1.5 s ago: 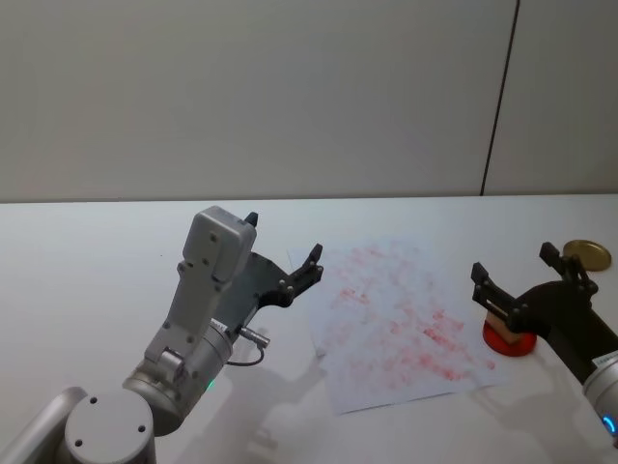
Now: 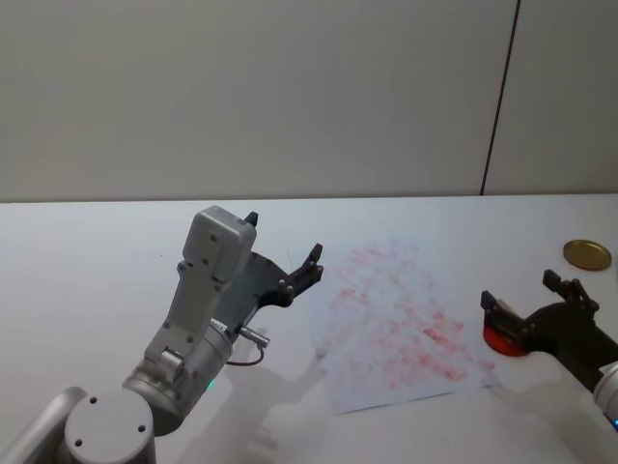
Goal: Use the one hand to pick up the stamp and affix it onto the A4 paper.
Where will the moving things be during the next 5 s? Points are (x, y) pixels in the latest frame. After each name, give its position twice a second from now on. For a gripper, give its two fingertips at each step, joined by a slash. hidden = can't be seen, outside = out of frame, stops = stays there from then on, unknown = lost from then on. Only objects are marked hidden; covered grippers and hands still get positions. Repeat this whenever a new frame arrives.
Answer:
wooden block stamp: (506, 321) (506, 321) (506, 321) (502, 320) (487, 308) (456, 306) (414, 319) (396, 328) (393, 336) (390, 344) (398, 319)
robot's right gripper: (481, 298)/(539, 276) (483, 317)/(537, 295) (486, 325)/(527, 306) (496, 323)/(513, 315) (492, 311)/(503, 305) (452, 305)/(464, 298) (404, 321)/(415, 313) (386, 337)/(396, 329) (381, 351)/(391, 343) (383, 354)/(393, 346) (391, 330)/(401, 323)

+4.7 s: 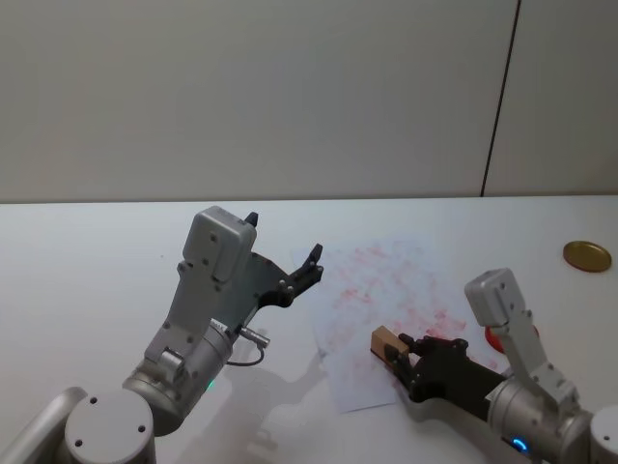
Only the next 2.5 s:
wooden block stamp: (389, 347) (404, 301) (448, 271) (486, 288) (500, 303) (511, 315)
robot's right gripper: (386, 353)/(395, 345) (402, 303)/(413, 296) (448, 275)/(459, 269) (484, 291)/(495, 285) (501, 307)/(512, 301) (504, 317)/(516, 311)

